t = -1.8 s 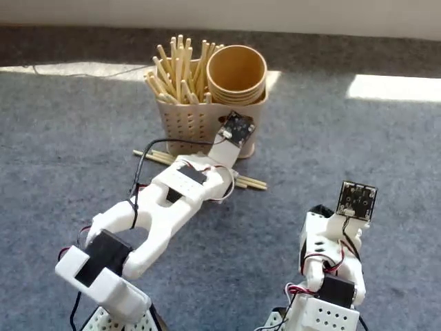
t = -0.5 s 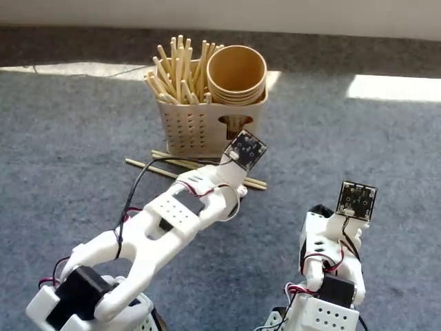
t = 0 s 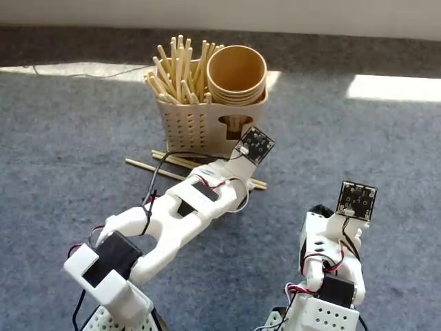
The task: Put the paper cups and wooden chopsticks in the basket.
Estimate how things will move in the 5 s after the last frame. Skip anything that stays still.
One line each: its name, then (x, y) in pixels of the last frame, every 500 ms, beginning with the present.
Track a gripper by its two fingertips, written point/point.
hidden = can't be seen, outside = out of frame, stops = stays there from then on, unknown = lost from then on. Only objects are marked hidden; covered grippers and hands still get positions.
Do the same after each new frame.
wooden chopstick: (209, 172) (209, 172) (206, 174) (203, 177) (200, 180) stops
left gripper: (205, 175)/(218, 184) (199, 185)/(210, 192) (199, 185)/(209, 192) (200, 183)/(210, 191) (201, 181)/(210, 189) (169, 177)/(179, 183) (128, 184)/(140, 187) (101, 195)/(114, 195) (93, 189)/(103, 190) (92, 189)/(99, 190) (92, 190)/(99, 190)
right gripper: (318, 206)/(323, 206) (318, 206)/(323, 206) (318, 206)/(323, 206) (318, 206)/(323, 206) (318, 206)/(323, 206) (318, 206)/(323, 206) (317, 207)/(323, 207) (316, 208)/(322, 208) (307, 198)/(313, 197) (274, 195)/(280, 192) (232, 203)/(248, 191)

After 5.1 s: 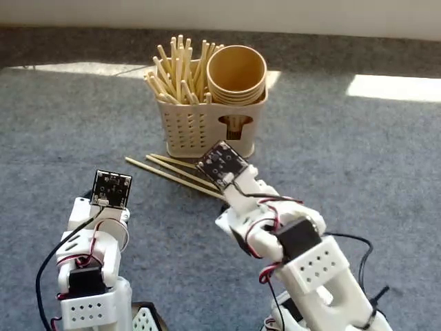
wooden chopstick: (181, 181) (181, 181) (181, 181) (184, 189) (191, 201) (194, 207) (194, 208) (199, 215) (215, 231) (221, 219) (215, 189)
right gripper: (224, 205)/(241, 191) (214, 203)/(231, 188) (205, 201)/(222, 185) (206, 208)/(220, 193) (214, 219)/(224, 208) (207, 220)/(217, 209) (193, 211)/(203, 200) (194, 215)/(200, 208) (212, 231)/(216, 226) (217, 220)/(223, 215) (211, 189)/(218, 185)

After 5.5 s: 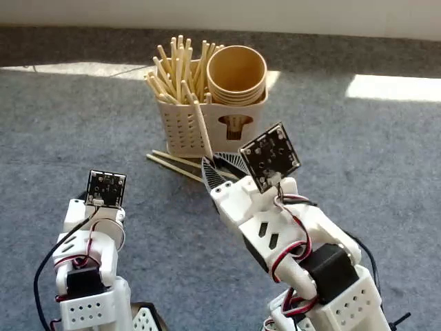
wooden chopstick: (210, 159) (206, 97) (205, 45) (209, 37) (205, 46) hidden hidden (204, 108) stops
right gripper: (205, 158)/(214, 154) (201, 95)/(211, 92) (199, 42)/(210, 39) (205, 32)/(215, 31) (201, 46)/(214, 41) (200, 65)/(222, 53) (198, 119)/(220, 107) (197, 173)/(218, 162) (204, 205)/(222, 192) (213, 200)/(229, 186) (217, 198)/(229, 186)

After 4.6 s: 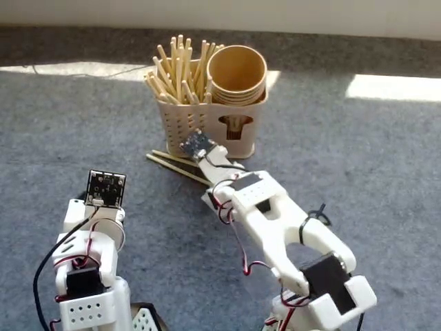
wooden chopstick: (200, 180) (200, 181) (209, 198) (211, 203) (214, 209) (216, 215) (221, 229) (228, 241) (217, 211) (217, 190) (218, 169)
wooden chopstick: (209, 169) (208, 169) (206, 179) stops
right gripper: (215, 197)/(232, 183) (219, 200)/(230, 188) (230, 218)/(239, 208) (220, 218)/(230, 207) (210, 217)/(220, 206) (202, 218)/(212, 206) (210, 226)/(215, 220) (220, 239)/(224, 234) (213, 212)/(219, 207) (213, 189)/(220, 185) (214, 167)/(222, 164)

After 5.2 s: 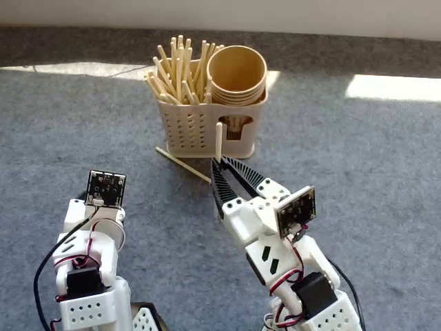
wooden chopstick: (218, 162) (227, 132) (205, 40) (195, 43) (183, 75) (187, 100) stops
wooden chopstick: (206, 179) (206, 179) (206, 179) (206, 179) (206, 179) (206, 179) (206, 179) (206, 179) (206, 180) (205, 181) (215, 200)
right gripper: (214, 159)/(223, 157) (223, 128)/(236, 128) (201, 35)/(211, 34) (190, 40)/(200, 38) (173, 67)/(183, 60) (175, 90)/(191, 80) (198, 160)/(214, 150) (220, 195)/(235, 183) (222, 198)/(234, 188) (224, 201)/(234, 192) (235, 222)/(241, 217)

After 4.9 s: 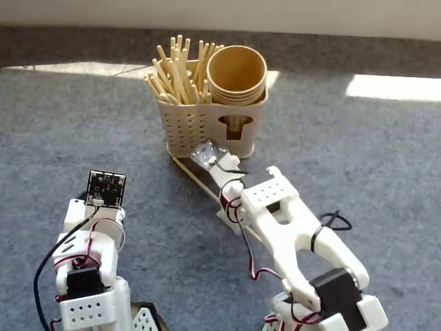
wooden chopstick: (214, 196) (219, 218) (219, 218) (216, 224) (214, 225) (201, 199) (173, 125) (170, 82) (172, 48) (170, 67) (187, 95)
right gripper: (234, 219)/(240, 214) (240, 235)/(245, 229) (201, 214)/(210, 203) (206, 222)/(213, 215) (209, 224)/(214, 218) (197, 201)/(203, 196) (167, 125)/(177, 120) (163, 79)/(174, 76) (167, 43)/(178, 42) (161, 61)/(171, 58) (166, 72)/(183, 59)

